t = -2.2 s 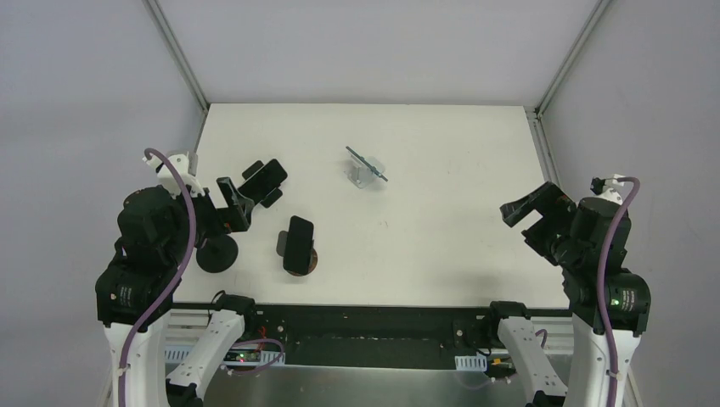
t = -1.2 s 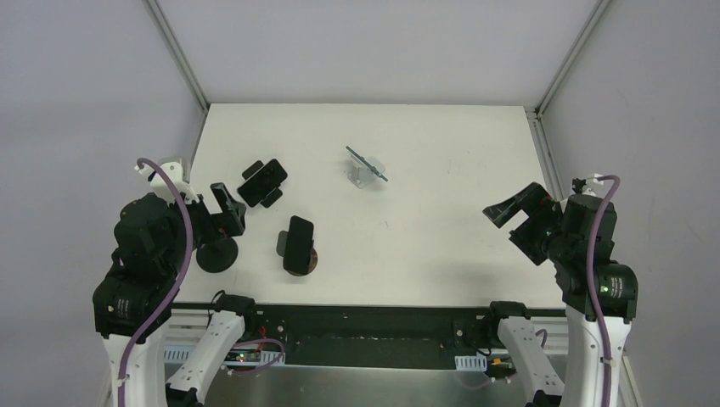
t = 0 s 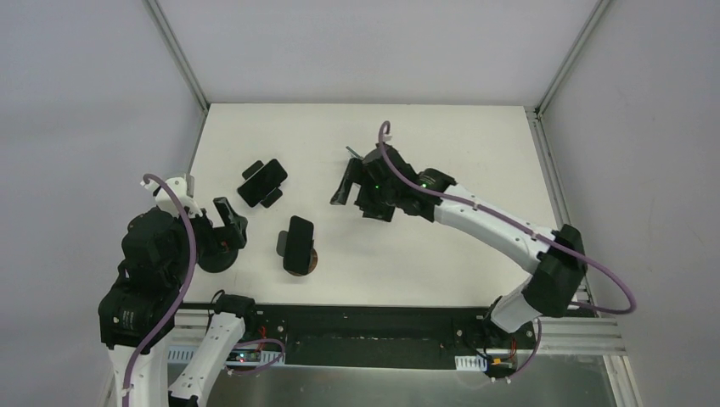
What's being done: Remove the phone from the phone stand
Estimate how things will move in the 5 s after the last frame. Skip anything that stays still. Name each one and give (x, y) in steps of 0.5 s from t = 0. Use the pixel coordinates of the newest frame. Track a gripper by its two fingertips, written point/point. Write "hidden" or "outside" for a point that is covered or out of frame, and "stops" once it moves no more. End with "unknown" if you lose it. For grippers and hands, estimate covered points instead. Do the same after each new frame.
robot's right gripper: (333, 201)/(363, 213) (298, 201)/(327, 211) (292, 208)/(320, 218) (286, 211)/(314, 222) (286, 216)/(313, 227) (286, 219)/(313, 231) (283, 221)/(309, 234) (284, 225)/(309, 237) (286, 227)/(308, 236) stops

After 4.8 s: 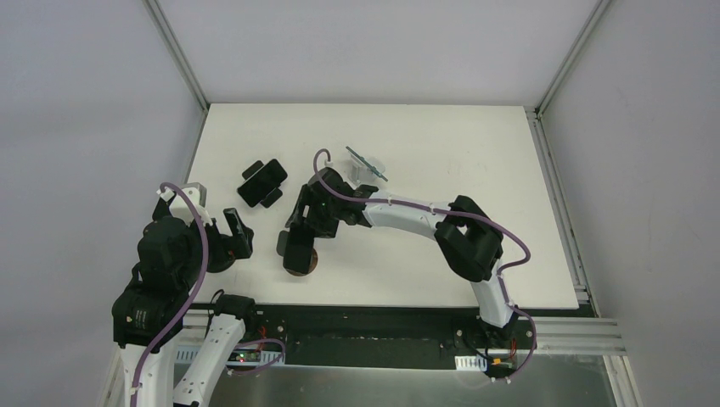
black phone: (299, 243) (302, 236) (313, 220) (357, 225) (403, 242) stops
robot's right gripper: (288, 225)/(310, 234) (289, 216)/(310, 225) (301, 194)/(322, 204) (343, 201)/(367, 206) (391, 225)/(417, 226) (393, 225)/(418, 225) (392, 230)/(416, 230) (387, 226)/(412, 227) (387, 226)/(414, 227) (396, 216)/(425, 219) (393, 211)/(425, 217)

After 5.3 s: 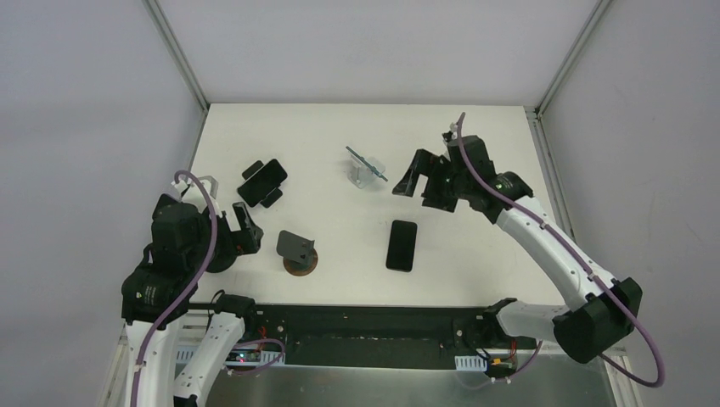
robot's right gripper: (395, 191)/(423, 201) (390, 156)/(410, 174) (381, 155)/(398, 170) (377, 152)/(390, 168) (375, 156)/(386, 173) (371, 162)/(380, 178) (368, 165)/(377, 180) (366, 172)/(375, 186) stops

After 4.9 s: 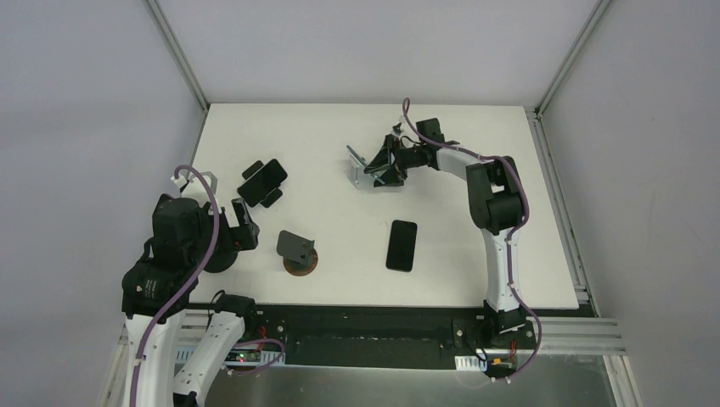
teal-edged phone: (367, 164) (368, 160) (376, 153) (390, 153) (394, 182) (378, 206) (367, 219) (359, 226) (357, 231) (361, 232) (365, 233)
robot's left gripper: (220, 231)/(257, 226) (221, 231)/(257, 226) (221, 231)/(257, 226) (231, 226)/(266, 222) (264, 209)/(295, 211) (268, 212)/(298, 214) (268, 217)/(298, 218) (267, 221)/(298, 222) (263, 224)/(294, 224) stops
robot's right gripper: (365, 172)/(373, 184) (367, 167)/(374, 179) (376, 155)/(382, 169) (390, 158)/(396, 171) (395, 190)/(407, 199) (378, 212)/(392, 220) (366, 222)/(382, 230) (355, 238)/(375, 237) (353, 249)/(375, 243) (354, 250)/(378, 249) (355, 250)/(379, 254)

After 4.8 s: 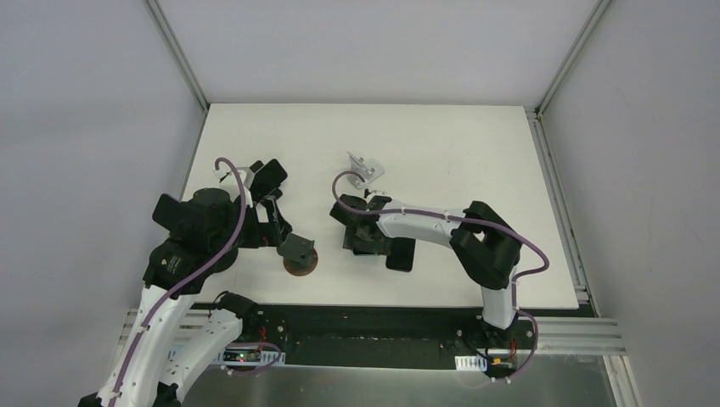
robot's left gripper: (259, 225)/(291, 226) (259, 225)/(291, 226) (258, 226)/(290, 227) (259, 226)/(291, 226) (253, 222)/(286, 220) (244, 203)/(279, 200) (234, 205)/(270, 201) (247, 178)/(282, 180) (263, 158)/(291, 173) (277, 152)/(298, 175) (276, 152)/(294, 176)
robot's right gripper: (355, 249)/(379, 253) (355, 251)/(382, 257) (362, 258)/(392, 263) (360, 234)/(392, 238) (385, 231)/(416, 238) (385, 241)/(416, 248) (377, 244)/(408, 251) (374, 242)/(403, 250) (387, 246)/(416, 255) (396, 252)/(424, 261) (404, 260)/(433, 269)

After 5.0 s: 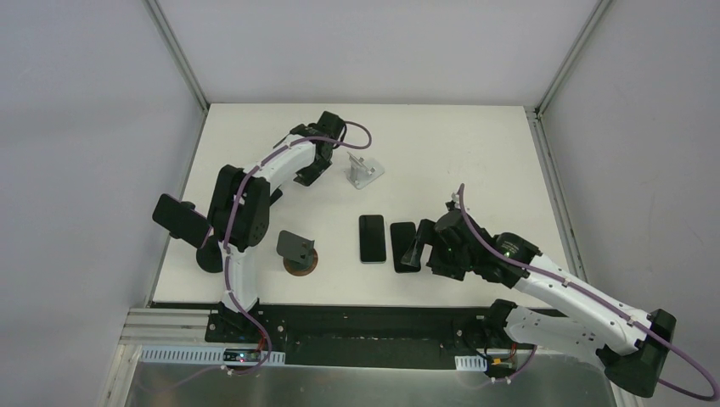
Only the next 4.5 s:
black phone: hidden hidden hidden hidden hidden (263, 181) (263, 181) (263, 180) (258, 173) (257, 162)
robot's left gripper: (275, 153)/(294, 176) (273, 153)/(290, 177) (271, 154)/(288, 176) (269, 157)/(285, 179) (266, 158)/(282, 180) (263, 158)/(279, 180) (263, 159)/(278, 179) (263, 161)/(277, 178) (258, 154)/(273, 170) (266, 141)/(280, 158)

